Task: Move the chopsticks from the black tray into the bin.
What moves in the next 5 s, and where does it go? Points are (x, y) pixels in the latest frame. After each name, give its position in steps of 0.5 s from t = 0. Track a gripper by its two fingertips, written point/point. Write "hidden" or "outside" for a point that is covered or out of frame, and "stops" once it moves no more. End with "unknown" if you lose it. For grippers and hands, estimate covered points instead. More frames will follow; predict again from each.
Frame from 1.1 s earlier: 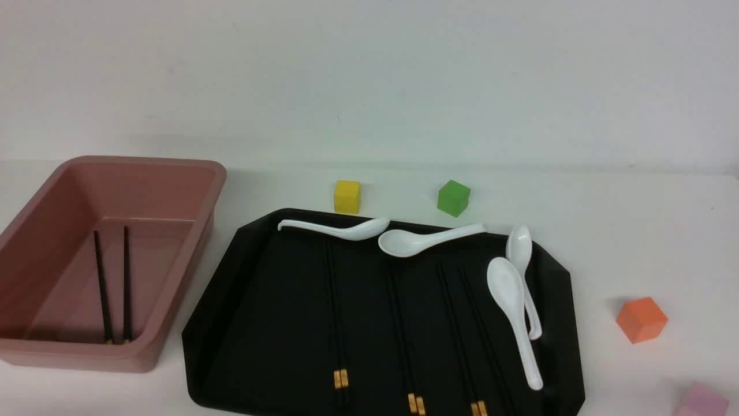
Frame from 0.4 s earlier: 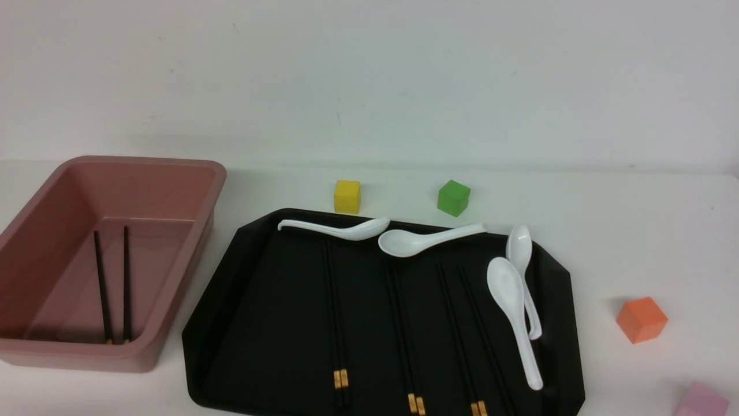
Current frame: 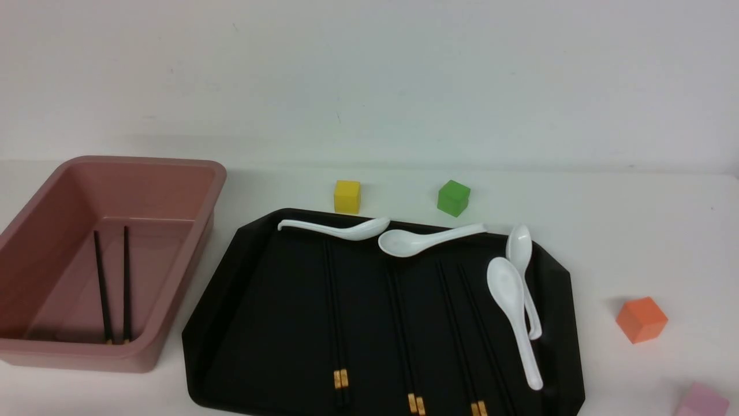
black chopstick with gold band: (334, 322) (334, 322) (334, 322) (334, 322) (334, 322) (334, 322) (334, 322) (333, 322) (327, 318) (188, 230) (100, 228)
black chopstick with gold band: (339, 322) (339, 322) (339, 322) (339, 322) (339, 322) (339, 322) (339, 322) (339, 322) (333, 318) (196, 230) (108, 228)
robot's left gripper: outside outside outside (46, 375)/(46, 375) outside (260, 398)/(273, 395) (314, 356)/(345, 348) (323, 368)/(352, 362) (331, 367)/(343, 364) (230, 246)/(245, 242) (71, 267)/(85, 262)

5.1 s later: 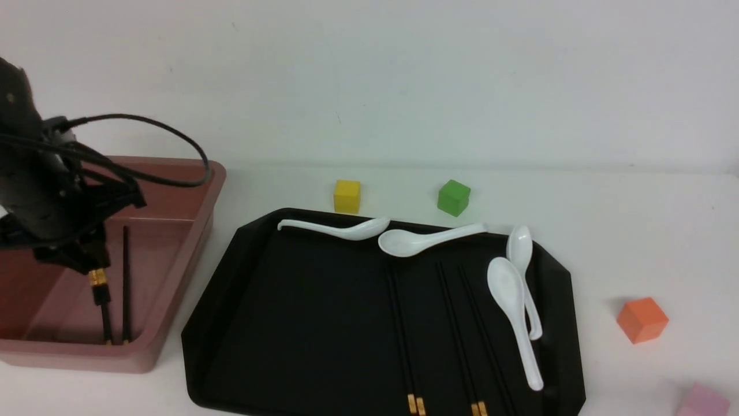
black chopstick with gold band: (87, 238) (106, 290) stops
black chopstick with gold band: (94, 238) (124, 285) (113, 289) stops
black chopstick with gold band: (126, 287) (131, 270) stops
robot's left gripper: (87, 267)/(100, 262) (103, 275)/(129, 266) (56, 217)/(56, 217) outside outside outside outside outside outside stops

